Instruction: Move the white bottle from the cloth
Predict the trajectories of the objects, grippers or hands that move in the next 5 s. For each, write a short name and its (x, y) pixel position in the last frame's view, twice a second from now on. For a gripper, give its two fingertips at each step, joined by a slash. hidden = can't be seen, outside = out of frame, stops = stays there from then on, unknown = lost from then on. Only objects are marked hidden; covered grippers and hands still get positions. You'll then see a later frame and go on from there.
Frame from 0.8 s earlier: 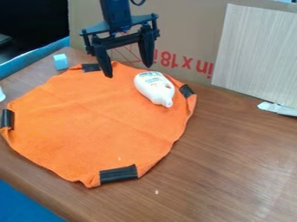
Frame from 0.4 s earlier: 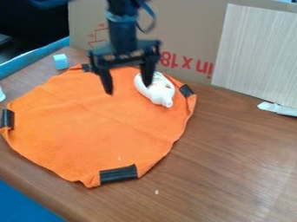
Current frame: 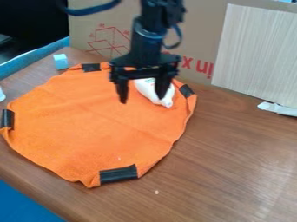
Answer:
black robot gripper: (123, 103)/(161, 99) (137, 100)/(172, 92) (151, 97)/(184, 86) (152, 102)/(183, 91) (155, 106)/(185, 96) (160, 104)/(180, 97) (165, 104)/(173, 101) (169, 95)/(175, 91) (179, 88)/(186, 81) (184, 100)/(191, 87) (178, 100)/(186, 87)

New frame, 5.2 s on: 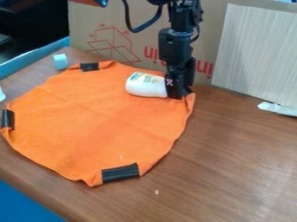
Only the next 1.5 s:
white plastic bottle: (151, 85) (151, 85) (150, 82) (149, 78)
black robot gripper: (174, 99)/(183, 86) (172, 91)/(180, 80) (173, 90)/(179, 81) (174, 88)/(178, 83)

